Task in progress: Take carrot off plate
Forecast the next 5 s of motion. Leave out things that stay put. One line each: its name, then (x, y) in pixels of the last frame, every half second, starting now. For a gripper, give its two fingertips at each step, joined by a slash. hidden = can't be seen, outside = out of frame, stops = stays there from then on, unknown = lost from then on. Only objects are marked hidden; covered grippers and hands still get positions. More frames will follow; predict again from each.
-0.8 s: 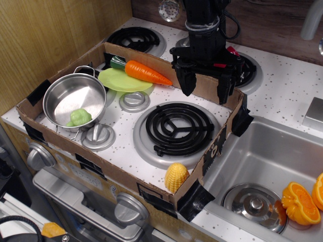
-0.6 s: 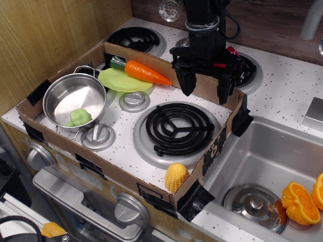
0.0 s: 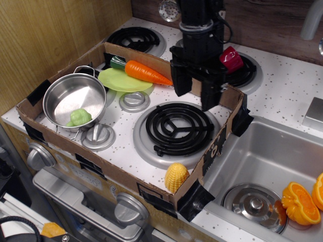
orange toy carrot: (141, 72) (141, 72) (141, 72) (141, 72) (141, 72) (142, 72) (143, 72) (144, 74) (140, 76) (150, 67) (168, 63)
black robot gripper: (181, 95)/(207, 110) (169, 73)/(183, 94) (158, 61)/(159, 80) (146, 56)/(137, 73) (140, 65)/(129, 85) (143, 59)/(129, 80) (145, 60)/(129, 81) (143, 67)/(129, 87) (139, 71)/(128, 85) (147, 63)/(139, 76) (162, 63)/(160, 76)

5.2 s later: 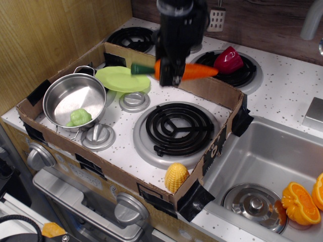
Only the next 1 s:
orange toy carrot: (175, 71) (158, 120) (145, 138)
black robot gripper: (168, 72)/(171, 86) (156, 125)/(160, 142) (141, 144)/(146, 162)

